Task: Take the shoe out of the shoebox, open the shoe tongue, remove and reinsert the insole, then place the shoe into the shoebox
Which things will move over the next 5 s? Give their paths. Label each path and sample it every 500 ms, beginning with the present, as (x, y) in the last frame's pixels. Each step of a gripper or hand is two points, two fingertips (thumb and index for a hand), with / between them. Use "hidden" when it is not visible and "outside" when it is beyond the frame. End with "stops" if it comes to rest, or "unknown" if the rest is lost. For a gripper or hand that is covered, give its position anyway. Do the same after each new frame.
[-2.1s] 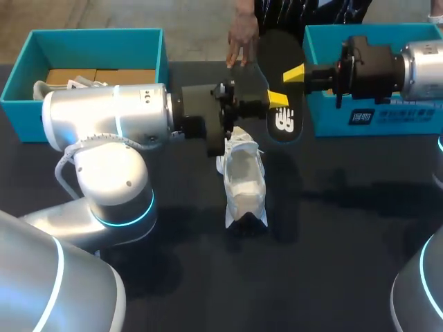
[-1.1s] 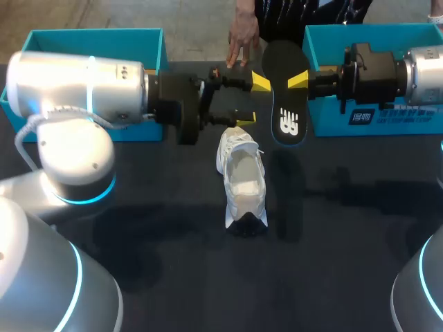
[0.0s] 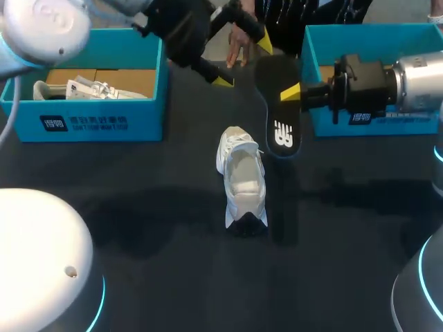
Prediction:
black insole with blue underside: (280, 104) (277, 107) (276, 108) (275, 107) (275, 107) (278, 107) (286, 107) (292, 107) (296, 102) (300, 98) (302, 99)
hand on the left: (257, 50)/(243, 65) (257, 50)/(243, 65) (257, 50)/(244, 65) (257, 47)/(244, 63) (259, 40)/(248, 55) outside outside outside outside (171, 8)/(165, 11) outside
hand on the right: outside outside outside outside outside outside (364, 15)/(369, 26) (289, 17)/(293, 33) (288, 10)/(292, 20) (279, 9)/(283, 13) (279, 10)/(282, 15)
robot's left gripper: (269, 51)/(234, 81) (282, 42)/(240, 66) (293, 43)/(246, 59) (300, 44)/(250, 52) (309, 43)/(259, 49) (316, 36)/(266, 48) (300, 32)/(254, 52) (284, 38)/(243, 63) (270, 52)/(238, 81) (260, 66)/(239, 98) (258, 66)/(248, 99)
robot's right gripper: (281, 99)/(281, 100) (278, 101)/(278, 102) (277, 102)/(277, 104) (276, 101)/(276, 102) (275, 102)/(276, 104) (278, 101)/(278, 102) (287, 100)/(287, 101) (293, 100)/(293, 102) (296, 96)/(297, 97) (302, 91)/(302, 93) (303, 92)/(303, 94)

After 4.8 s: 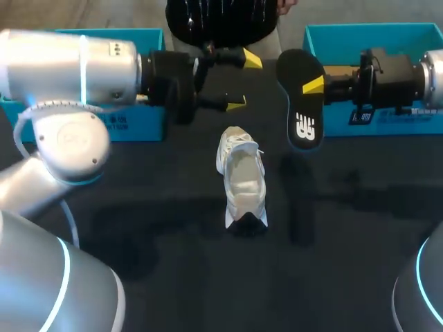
black insole with blue underside: (302, 99) (301, 99) (290, 102) (286, 103) (283, 104) (280, 105) (279, 107) (279, 109) (273, 112) (261, 117) (256, 119)
hand on the right: (279, 9)/(282, 14) (278, 11)/(282, 17) (278, 12)/(280, 18) (277, 14)/(280, 19) (276, 16)/(279, 21) (275, 17)/(279, 22) stops
robot's left gripper: (260, 65)/(245, 98) (258, 70)/(251, 104) (264, 68)/(261, 104) (275, 64)/(272, 101) (280, 67)/(278, 97) (279, 77)/(279, 91) (280, 85)/(280, 88) (283, 89)/(283, 92) (274, 95)/(273, 97) (257, 98)/(257, 100) (256, 100)/(256, 102)
robot's right gripper: (303, 92)/(303, 93) (302, 92)/(302, 93) (290, 95)/(290, 97) (281, 98)/(282, 99) (279, 98)/(279, 99) (280, 96)/(280, 98) (280, 98)/(280, 99) (284, 90)/(284, 105) (305, 84)/(306, 119) (326, 91)/(328, 125) (327, 92)/(329, 126)

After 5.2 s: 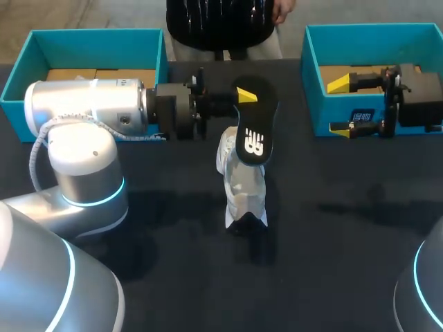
black insole with blue underside: (256, 120) (251, 124) (226, 131) (212, 141) (209, 144) (209, 145) (209, 145) (207, 152) (208, 162) (210, 164) (217, 165)
robot's left gripper: (256, 100)/(256, 102) (253, 107)/(253, 109) (233, 118)/(233, 121) (226, 131)/(226, 134) (225, 133)/(225, 136) (225, 134)/(225, 137) (225, 134)/(225, 136) (224, 143)/(224, 146) (220, 158)/(220, 160) (222, 163)/(222, 165) (230, 163)/(230, 165)
robot's right gripper: (327, 92)/(329, 126) (323, 103)/(327, 136) (321, 136)/(330, 166) (312, 162)/(323, 189) (306, 167)/(318, 194) (306, 167)/(318, 194) (306, 167)/(318, 194) (301, 176)/(315, 199) (287, 188)/(305, 204) (273, 185)/(293, 200) (275, 187)/(295, 198)

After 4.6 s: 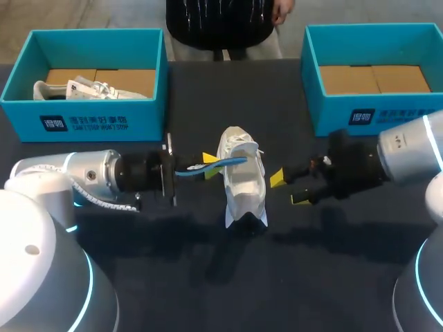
black insole with blue underside: (211, 165) (218, 166) (223, 167) (228, 169) (232, 171) (236, 173) (240, 174) (243, 177) (244, 178) (243, 180) (244, 184)
robot's left gripper: (224, 162)/(224, 165) (230, 162)/(230, 165) (232, 165)/(232, 168) (238, 168)/(239, 171) (237, 172)/(237, 174) (241, 174)/(241, 176) (244, 174)/(245, 177) (247, 177)/(247, 180) stops
robot's right gripper: (272, 185)/(291, 200) (275, 187)/(297, 196) (276, 190)/(298, 194) (272, 195)/(293, 199) stops

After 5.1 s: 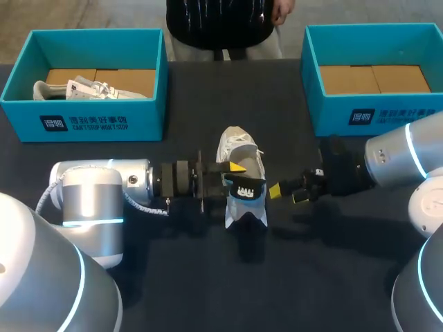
black insole with blue underside: (244, 185) (244, 183) (244, 181) (244, 180) (244, 181) (243, 178) (243, 174) (244, 174) (245, 173) stops
hand on the right: (273, 19)/(276, 24) (273, 19)/(276, 24) (274, 20)/(275, 26) (263, 12)/(259, 17) (246, 0)/(235, 4) outside (276, 26)/(267, 41) (275, 83)/(273, 103) (269, 41)/(268, 55) (260, 2)/(261, 9) (256, 1)/(262, 5)

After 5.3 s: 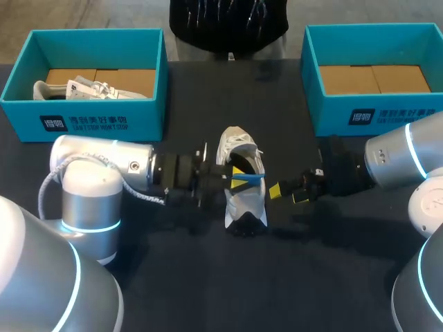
robot's left gripper: (247, 178)/(247, 180) (242, 180)/(242, 182) (243, 180)/(243, 182) (245, 171)/(243, 186) (244, 182)/(243, 186) (243, 183)/(243, 185) (247, 172)/(244, 188) (245, 182)/(245, 185) (245, 182)/(244, 184) (245, 172)/(242, 187) (240, 182)/(240, 185)

